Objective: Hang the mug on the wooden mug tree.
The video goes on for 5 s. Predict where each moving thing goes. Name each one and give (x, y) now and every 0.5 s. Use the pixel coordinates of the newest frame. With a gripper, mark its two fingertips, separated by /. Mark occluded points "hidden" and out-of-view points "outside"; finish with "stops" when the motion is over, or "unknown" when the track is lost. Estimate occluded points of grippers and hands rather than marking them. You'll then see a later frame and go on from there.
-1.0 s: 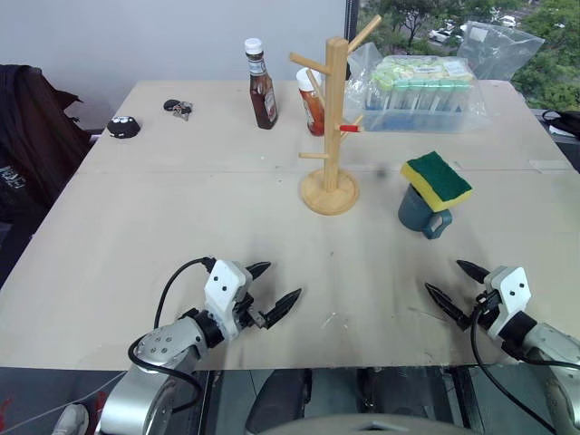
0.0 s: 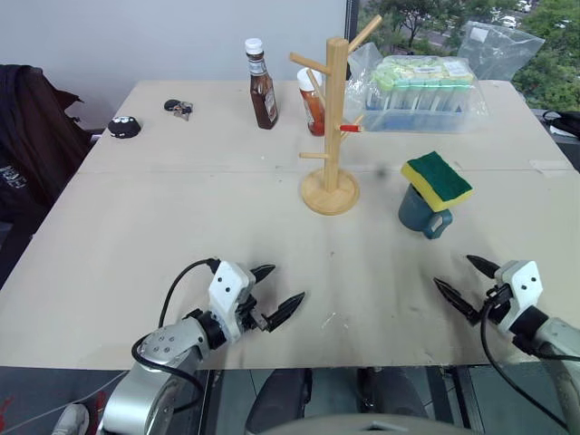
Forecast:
green and yellow sponge: (437, 180) (437, 180) (440, 182) (446, 179) (506, 180) (541, 248) (546, 259) stops
blue mug with yellow interior: (430, 203) (430, 203) (430, 203) (430, 203) (430, 203) (430, 203) (430, 203) (430, 203) (430, 206) (428, 214) (420, 191)
left gripper: (275, 266)/(305, 292) (305, 209)/(333, 247) (321, 189)/(351, 228) (327, 188)/(357, 227) (367, 197)/(391, 246) (388, 197)/(409, 246) (372, 201)/(390, 248) (348, 198)/(368, 241) (353, 197)/(376, 240) (341, 198)/(368, 236) (308, 179)/(343, 207)
right gripper: (433, 277)/(466, 256) (470, 177)/(504, 164) (443, 181)/(465, 176) (458, 171)/(462, 176) (520, 175)/(525, 179) (556, 241)/(559, 247) (468, 227)/(501, 224) (428, 230)/(457, 226) (438, 222)/(446, 219) (450, 211)/(458, 208) (442, 168)/(448, 162)

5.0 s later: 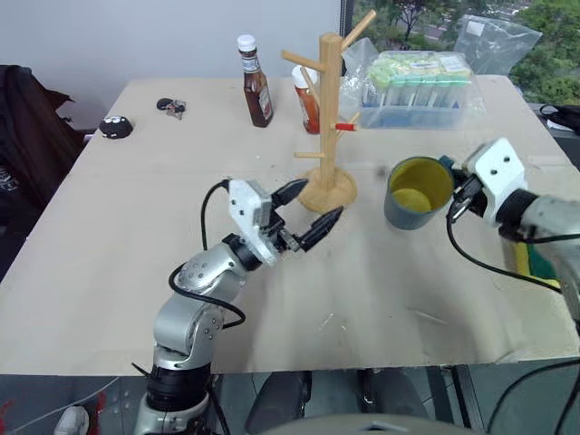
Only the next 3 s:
blue mug with yellow interior: (420, 191) (393, 169) (378, 159) (365, 157) (358, 158) (351, 159) (345, 159)
left gripper: (308, 179)/(343, 207) (298, 148)/(339, 175) (295, 160)/(335, 187) (293, 180)/(330, 206) (290, 195)/(326, 219) (288, 210)/(322, 233) (282, 228)/(314, 252)
right gripper: (442, 168)/(448, 162) (405, 133)/(410, 127) (381, 121)/(387, 115) (372, 131)/(380, 122) (386, 160)/(400, 140) (400, 189)/(420, 158) (403, 237)/(426, 208)

